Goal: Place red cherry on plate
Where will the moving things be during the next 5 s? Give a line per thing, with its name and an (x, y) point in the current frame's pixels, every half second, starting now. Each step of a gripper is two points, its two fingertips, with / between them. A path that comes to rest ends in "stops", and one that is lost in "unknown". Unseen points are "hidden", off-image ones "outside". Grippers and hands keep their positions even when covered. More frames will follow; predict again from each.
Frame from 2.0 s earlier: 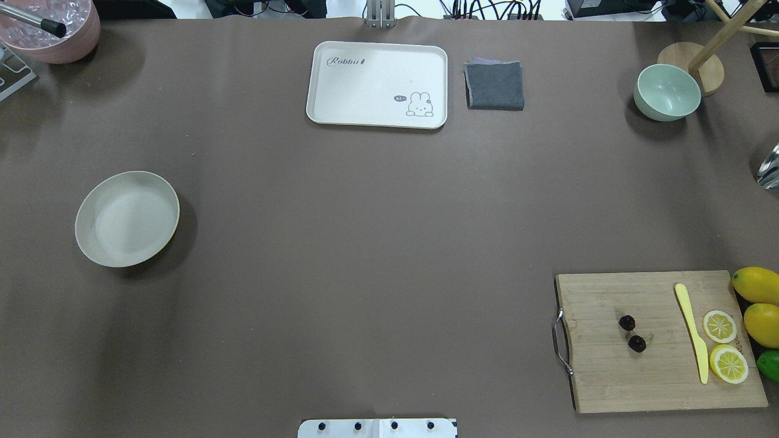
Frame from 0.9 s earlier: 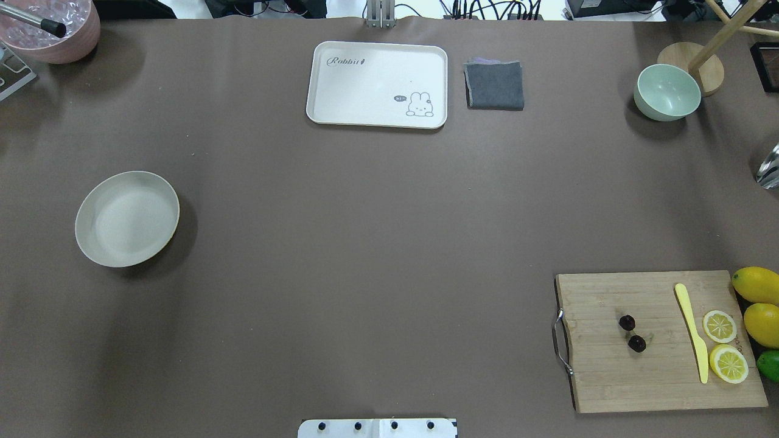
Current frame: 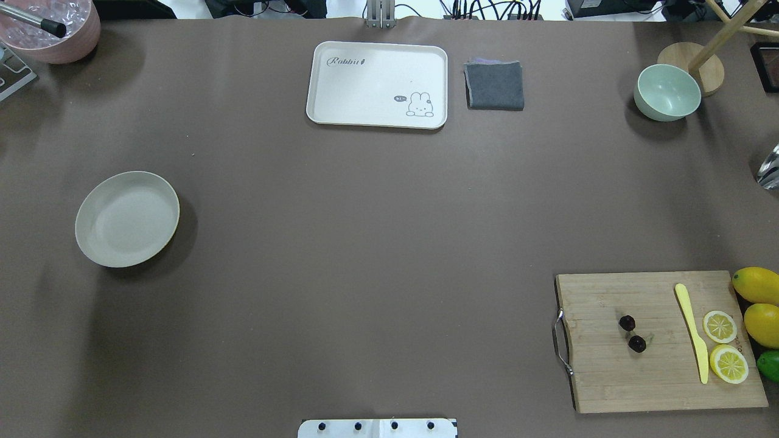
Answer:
round cream plate: (128, 219) (128, 219) (128, 219) (128, 219) (127, 225) (135, 230) (183, 194) (285, 176) (369, 230) (393, 253) (389, 254)
robot's left gripper: outside (24, 210)/(58, 206) (51, 220)/(85, 214) (73, 226)/(97, 223) (86, 228)/(88, 227) (87, 231)/(89, 231) (132, 195)/(135, 194) (235, 186)/(237, 185) (317, 240)/(319, 239) (341, 259)/(344, 259) (340, 258)/(343, 257)

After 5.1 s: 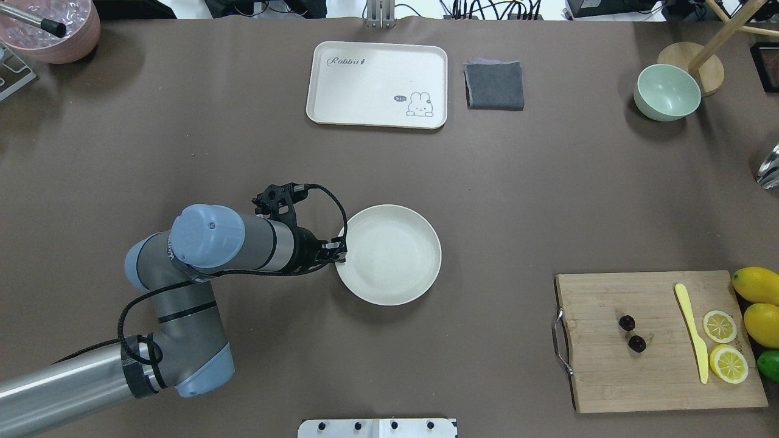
robot's left gripper: (340, 258)/(342, 257) (332, 247)/(335, 247) (322, 241)/(337, 239) (282, 219)/(319, 210) (143, 177)/(179, 167) outside/(16, 168) outside outside outside outside outside

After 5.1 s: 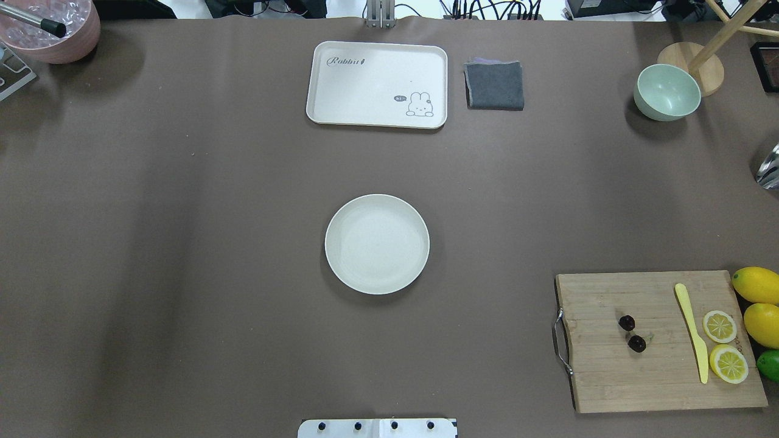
pair of dark red cherries: (633, 333) (633, 333) (633, 333) (633, 333) (633, 333) (634, 333) (636, 333) (636, 333) (641, 317) (649, 267) (613, 210)
robot's right gripper: outside (694, 257)/(757, 255) (635, 291)/(689, 287) (620, 311)/(669, 308) (624, 328)/(673, 326) (625, 335)/(663, 334) (631, 338)/(648, 337) (631, 338)/(642, 337) (642, 319)/(650, 319) (659, 267)/(668, 268) (622, 209)/(633, 210)

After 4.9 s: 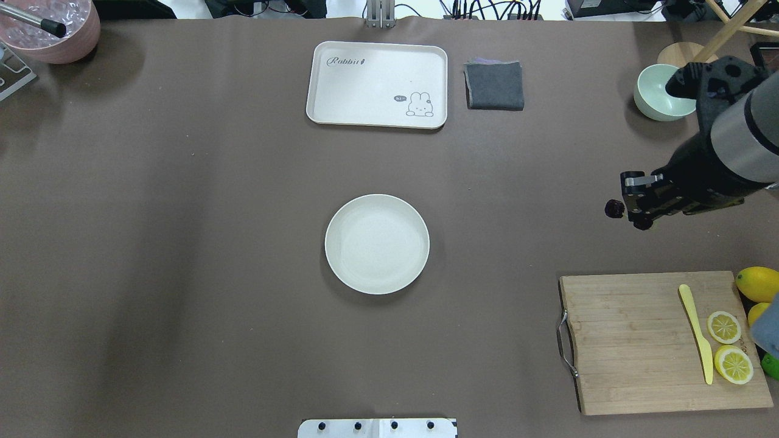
pair of dark red cherries: (628, 215) (548, 184) hidden hidden hidden hidden hidden hidden (370, 252) stops
robot's right gripper: (630, 217)/(641, 217) (532, 179)/(542, 179) (406, 197)/(416, 196) (355, 222)/(363, 221) (351, 231)/(359, 230) (365, 238)/(372, 237) (366, 249)/(374, 248) (345, 253)/(384, 247) (390, 221)/(438, 213) (526, 157)/(573, 146) (704, 122)/(752, 110)

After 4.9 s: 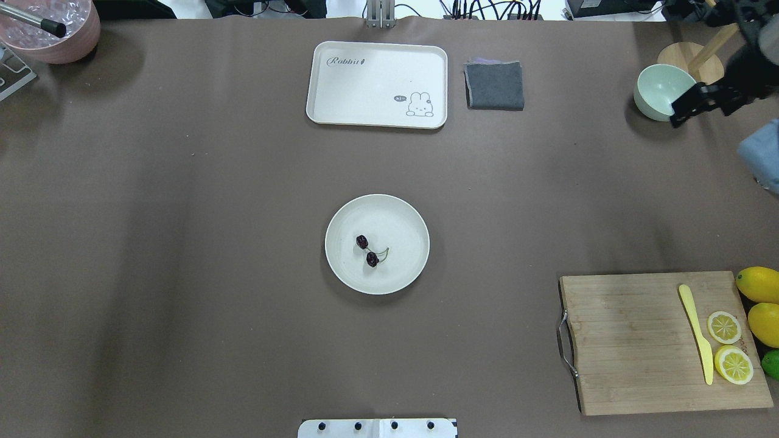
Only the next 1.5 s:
robot's right gripper: (676, 124)/(724, 112) outside outside outside

